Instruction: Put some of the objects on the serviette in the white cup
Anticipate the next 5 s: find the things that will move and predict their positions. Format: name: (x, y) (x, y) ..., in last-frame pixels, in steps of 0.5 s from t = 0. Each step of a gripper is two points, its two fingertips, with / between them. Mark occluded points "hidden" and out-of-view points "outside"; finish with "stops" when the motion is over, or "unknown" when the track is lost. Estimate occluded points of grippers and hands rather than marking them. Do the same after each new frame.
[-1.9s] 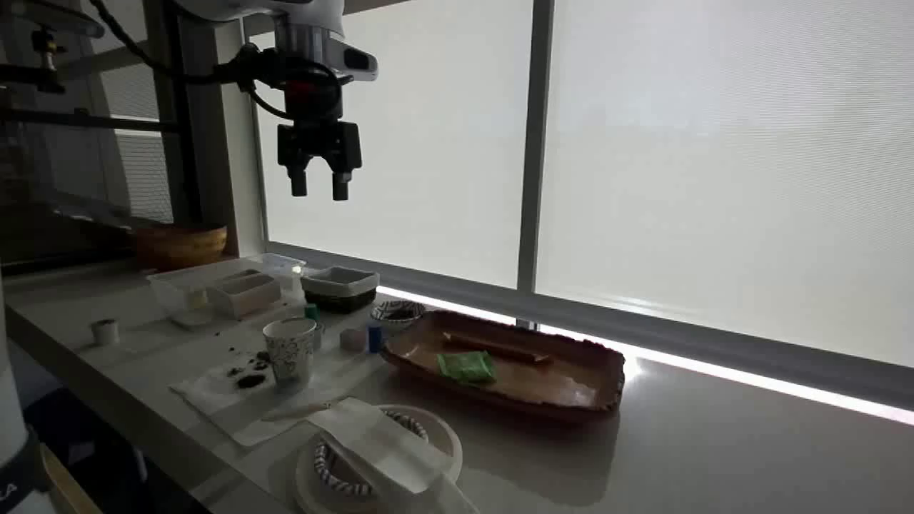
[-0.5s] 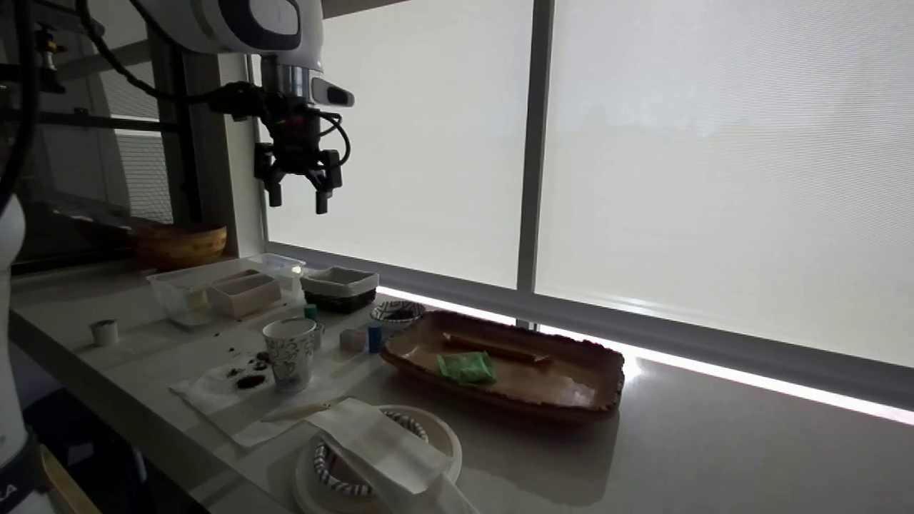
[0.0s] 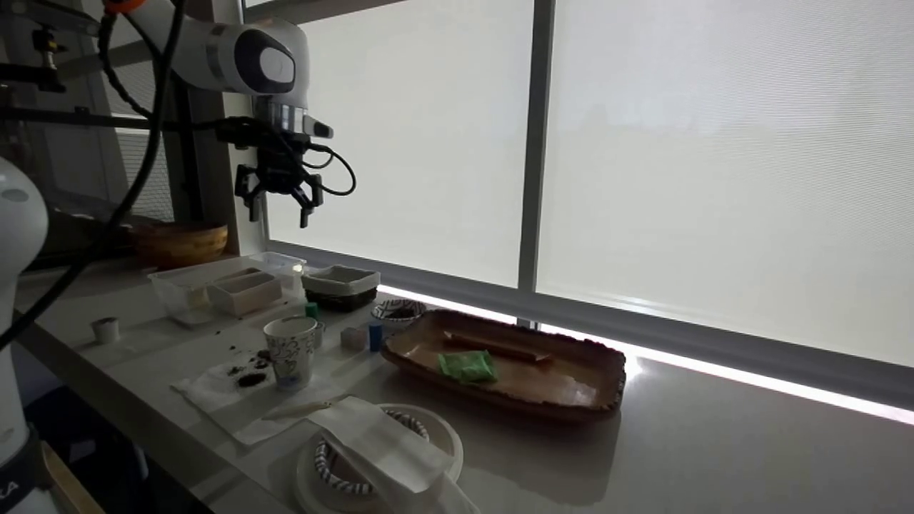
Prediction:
gripper: (302, 228)/(257, 223) (303, 229)/(257, 224) (267, 261)/(221, 255) (284, 282)/(241, 282) (287, 289)/(246, 288) (295, 302)/(255, 299) (293, 322)/(252, 320) (291, 327)/(249, 328) (298, 327)/(258, 330) (304, 331)/(269, 334) (304, 334)/(275, 336)

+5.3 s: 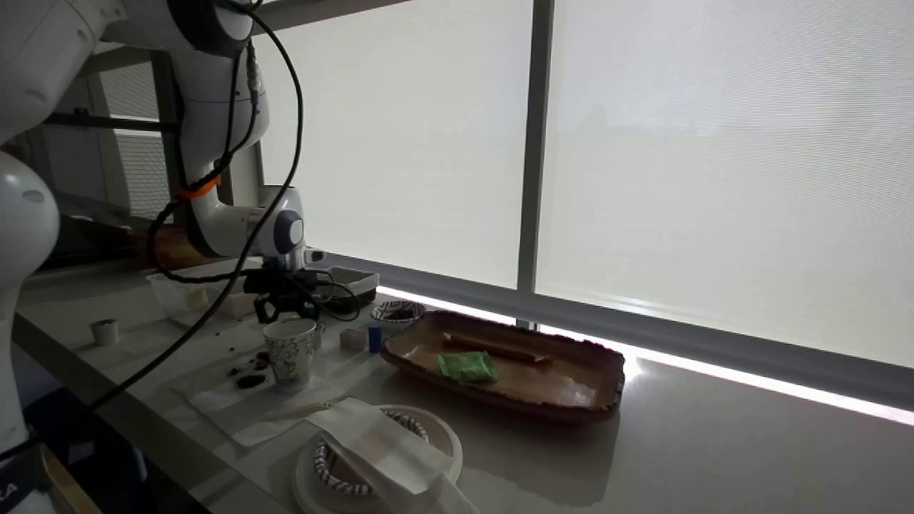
gripper: (306, 335)/(278, 337) (297, 338)/(291, 338) (297, 338)/(291, 338) (296, 337)/(293, 337) (292, 319)/(288, 319) (287, 300)/(284, 300) (285, 301)/(282, 301) (301, 307)/(298, 307) (298, 311)/(295, 310) (304, 308)/(282, 304) (277, 289)/(237, 279)

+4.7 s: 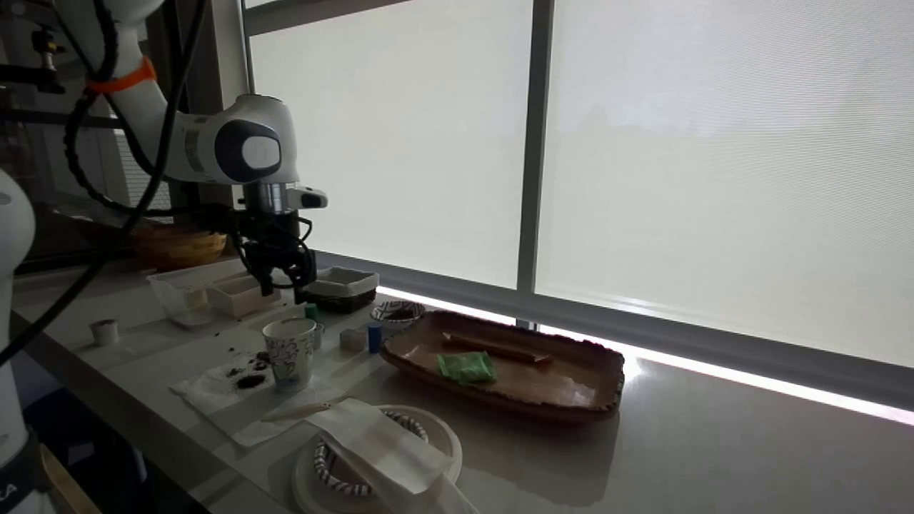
gripper: (300, 302)/(270, 296) (268, 291)/(227, 281) (270, 326)/(227, 318) (273, 336)/(228, 332) (273, 336)/(228, 336) (275, 339)/(231, 339) (278, 340)/(234, 342) (280, 343)/(237, 347) (283, 348)/(253, 350) (278, 351)/(261, 352) (277, 351)/(261, 352)

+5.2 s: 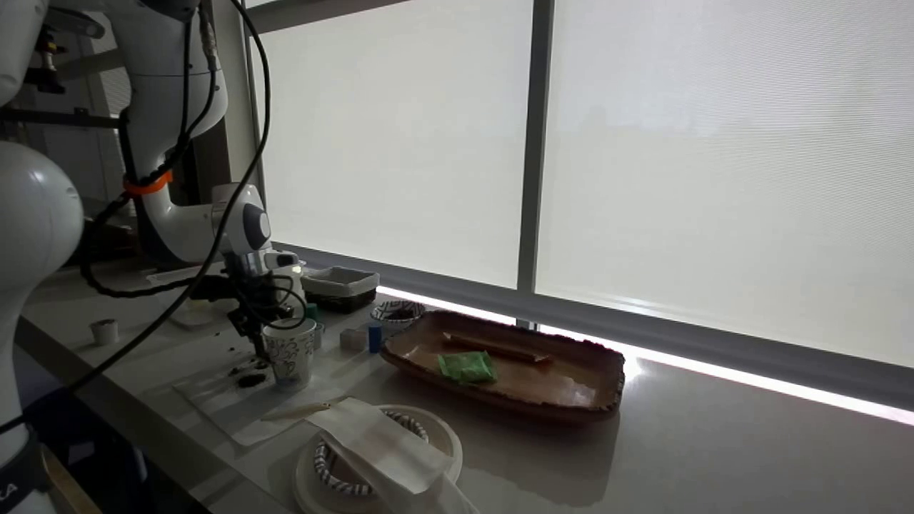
small dark lump: (264, 356) (264, 356) (266, 356) (266, 356) (266, 356) hidden hidden (270, 307) (274, 303) (290, 305) hidden
gripper: (277, 351)/(261, 351) (277, 350)/(261, 351) (274, 353)/(265, 353) (272, 354)/(266, 354) (272, 354)/(267, 354) (274, 344)/(269, 344) (275, 322)/(270, 323) (273, 303)/(268, 305) (280, 302)/(275, 304) (297, 304)/(292, 306) (303, 304)/(292, 308)

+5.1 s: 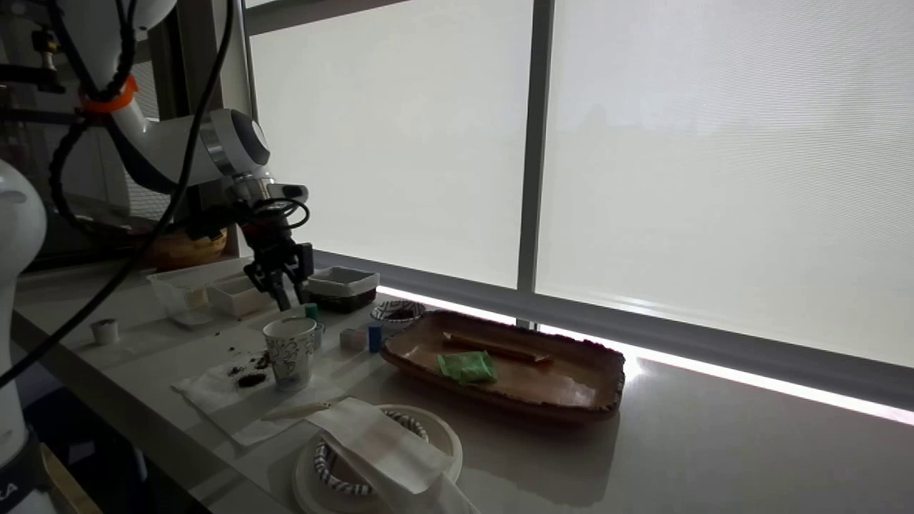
gripper: (306, 302)/(288, 308) (305, 287)/(266, 296) (274, 298)/(229, 303) (269, 330)/(222, 335) (281, 334)/(236, 343) (287, 341)/(244, 350) (289, 343)/(254, 351) (289, 346)/(261, 352) stops

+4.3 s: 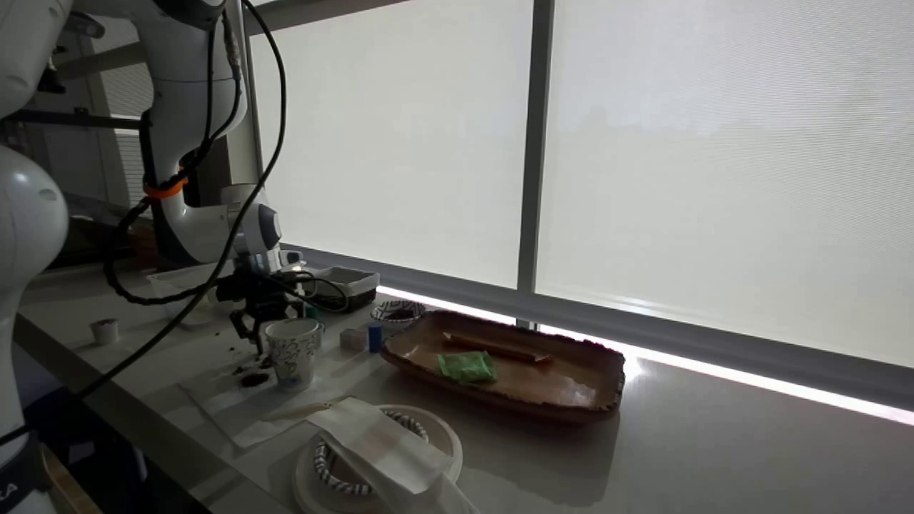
gripper: (291, 345)/(263, 352) (290, 346)/(267, 351) (286, 349)/(269, 353) (280, 351)/(274, 353) (278, 348)/(276, 349) (275, 334)/(273, 335) (269, 310)/(267, 310) (281, 306)/(279, 306) (302, 309)/(280, 314) (288, 292)/(250, 296) (259, 309)/(219, 307)

